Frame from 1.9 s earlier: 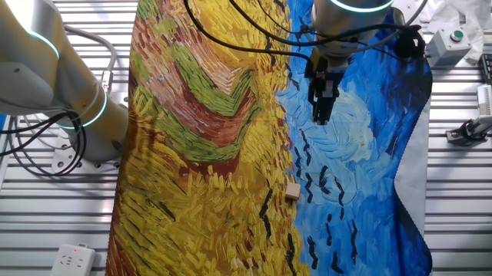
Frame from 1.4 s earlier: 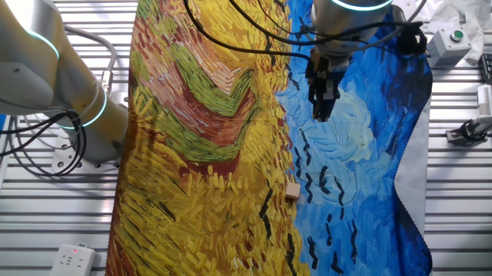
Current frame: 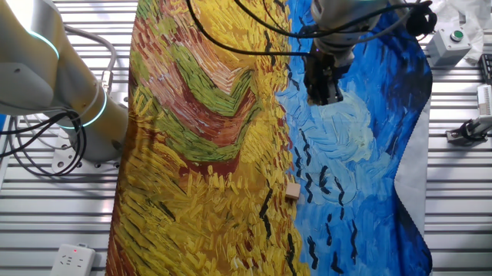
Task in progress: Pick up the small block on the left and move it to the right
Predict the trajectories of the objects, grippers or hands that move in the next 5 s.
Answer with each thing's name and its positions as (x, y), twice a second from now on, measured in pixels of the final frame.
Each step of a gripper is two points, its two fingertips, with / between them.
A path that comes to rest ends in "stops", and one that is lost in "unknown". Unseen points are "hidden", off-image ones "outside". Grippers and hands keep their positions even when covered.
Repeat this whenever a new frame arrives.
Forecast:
gripper: (312, 103)/(312, 103) (314, 104)/(314, 104) (318, 123)/(318, 123) (318, 128)/(318, 128) stops

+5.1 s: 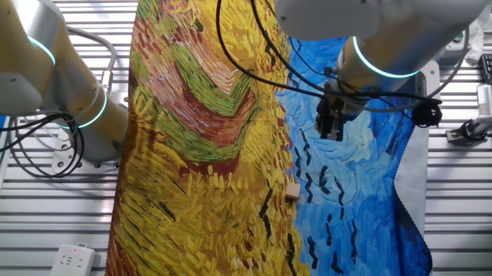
gripper: (319, 129)/(319, 129) (312, 136)/(312, 136) (308, 149)/(308, 149) (301, 165)/(301, 165) (297, 178)/(297, 178) (298, 184)/(298, 184) (298, 189)/(298, 189) (300, 189)/(300, 189) (302, 186)/(302, 193) (304, 182)/(303, 198) (304, 182)/(302, 198)

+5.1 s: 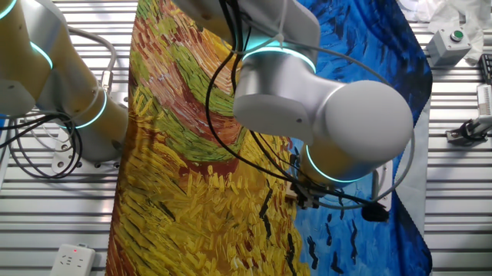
small wooden block: (292, 191) (291, 191) (290, 191) (290, 192) (289, 192) (288, 191) (287, 191) (286, 190) (285, 190) (288, 189) (292, 178)
gripper: (303, 182)/(301, 198) (299, 181)/(297, 197) (298, 183)/(296, 199) (297, 187)/(296, 197) (297, 183)/(296, 199) (298, 181)/(296, 197) (296, 181)/(294, 197) (292, 183)/(291, 194) (292, 183)/(291, 193) (294, 183)/(293, 193) (298, 173)/(296, 184)

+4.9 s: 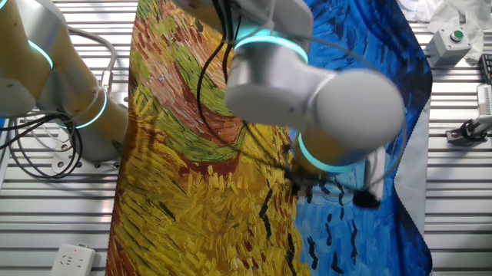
small wooden block: (292, 180) (296, 166) (304, 151) (309, 143) (314, 137) (318, 132) (319, 129) (320, 127) (318, 126) (316, 127) (314, 128)
gripper: (296, 177)/(295, 188) (303, 162)/(301, 172) (310, 146)/(308, 156) (313, 141)/(311, 151) (313, 139)/(311, 149) (323, 129)/(321, 139) (328, 119)/(326, 128) (328, 120)/(326, 129) (321, 125)/(319, 134) stops

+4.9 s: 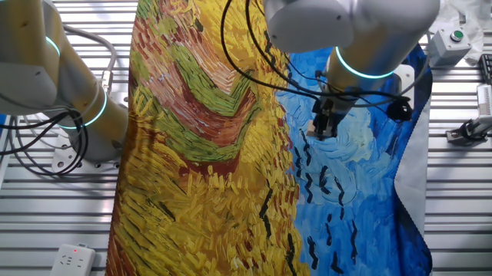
small wooden block: (314, 128) (314, 129) (314, 130) (314, 130) (314, 130) (314, 129) (316, 122) (327, 100) (338, 77) (347, 57) (348, 51)
gripper: (319, 125)/(318, 135) (319, 125)/(318, 135) (318, 125)/(319, 135) (318, 125)/(319, 135) (318, 125)/(319, 135) (318, 125)/(319, 135) (317, 122)/(318, 132) (320, 110)/(320, 120) (339, 82)/(339, 91) (352, 54)/(351, 62) (352, 49)/(351, 57)

